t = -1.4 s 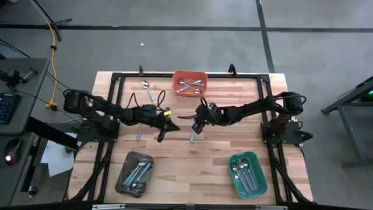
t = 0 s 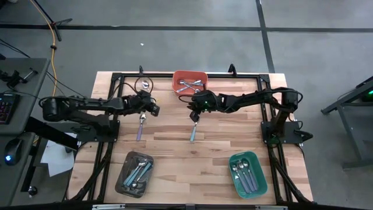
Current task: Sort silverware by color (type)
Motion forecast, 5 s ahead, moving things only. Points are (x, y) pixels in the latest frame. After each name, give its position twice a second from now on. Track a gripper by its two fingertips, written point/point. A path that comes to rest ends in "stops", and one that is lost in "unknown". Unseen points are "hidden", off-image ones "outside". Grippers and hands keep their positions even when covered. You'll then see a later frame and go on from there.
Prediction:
gray-handled spoon: (149, 92) (152, 92) (154, 92) (154, 93) (158, 86) (176, 78) (191, 81) (192, 83) (191, 84) stops
robot's left gripper: (154, 104)/(155, 104) (151, 96)/(156, 97) (150, 99)/(153, 100) (149, 102)/(149, 102) (153, 95)/(153, 95) (170, 83)/(171, 83) (183, 83)/(184, 84) (186, 84)/(186, 85) (184, 83)/(186, 85) (194, 109)/(194, 109) (194, 125)/(196, 127)
robot's right gripper: (187, 107)/(188, 105) (186, 110)/(187, 108) (185, 111)/(186, 109) (185, 111)/(186, 109) (188, 110)/(189, 108) (192, 108)/(192, 108) (204, 104)/(204, 104) (209, 104)/(209, 104) (208, 105)/(208, 105) (209, 103)/(209, 103) (212, 100)/(212, 100)

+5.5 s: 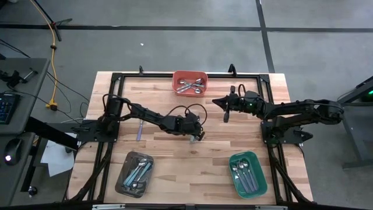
blue-handled spoon: (195, 128) (192, 125) (184, 132) (175, 142) hidden hidden hidden hidden (147, 178) stops
robot's left gripper: (194, 125)/(198, 127) (192, 126)/(193, 128) (189, 132)/(189, 133) (180, 141)/(180, 141) (156, 159)/(156, 159) (143, 168)/(143, 168) (143, 171)/(143, 171) (142, 171)/(144, 172) (151, 163)/(152, 165) (150, 126)/(150, 126) (142, 123)/(144, 126)

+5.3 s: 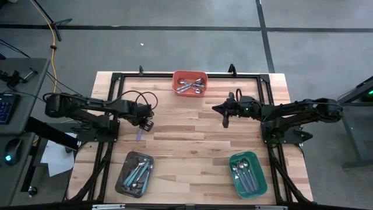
purple-handled spoon: (140, 127) (140, 124) (153, 117) (167, 111) (174, 110) (174, 111) (185, 118) (204, 130) (227, 154) (238, 175) (241, 177)
robot's left gripper: (140, 123)/(144, 125) (141, 120)/(143, 121) (164, 112)/(164, 112) (173, 106)/(173, 106) (176, 108)/(176, 108) (177, 109)/(177, 109) (177, 109)/(177, 110) (177, 110)/(177, 113) (178, 108)/(178, 110) (179, 104)/(180, 106) (180, 103)/(181, 105)
robot's right gripper: (212, 108)/(212, 108) (211, 109)/(211, 109) (212, 112)/(212, 112) (204, 118)/(204, 115) (178, 118)/(180, 113) (168, 120)/(168, 116) (170, 118)/(170, 118) (193, 120)/(193, 120) (227, 159)/(227, 159) (248, 178)/(248, 178) (246, 179)/(247, 179)

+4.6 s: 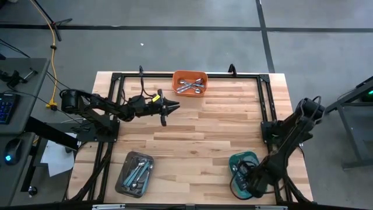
robot's left gripper: (180, 103)/(180, 106) (180, 103)/(181, 105) (180, 110)/(180, 110) (178, 111)/(178, 111) (176, 109)/(176, 109) (175, 107)/(175, 107) (175, 107)/(175, 107) (172, 109)/(172, 109) (160, 108)/(160, 108) (156, 106)/(156, 106) (152, 104)/(152, 104)
robot's right gripper: (248, 180)/(248, 180) (244, 179)/(247, 177) (241, 169)/(241, 169) (216, 140)/(216, 140) (212, 121)/(212, 121) (222, 117)/(222, 117) (228, 116)/(228, 116) (229, 113)/(229, 113) (229, 108)/(229, 108) (232, 105)/(232, 105) (237, 103)/(237, 103)

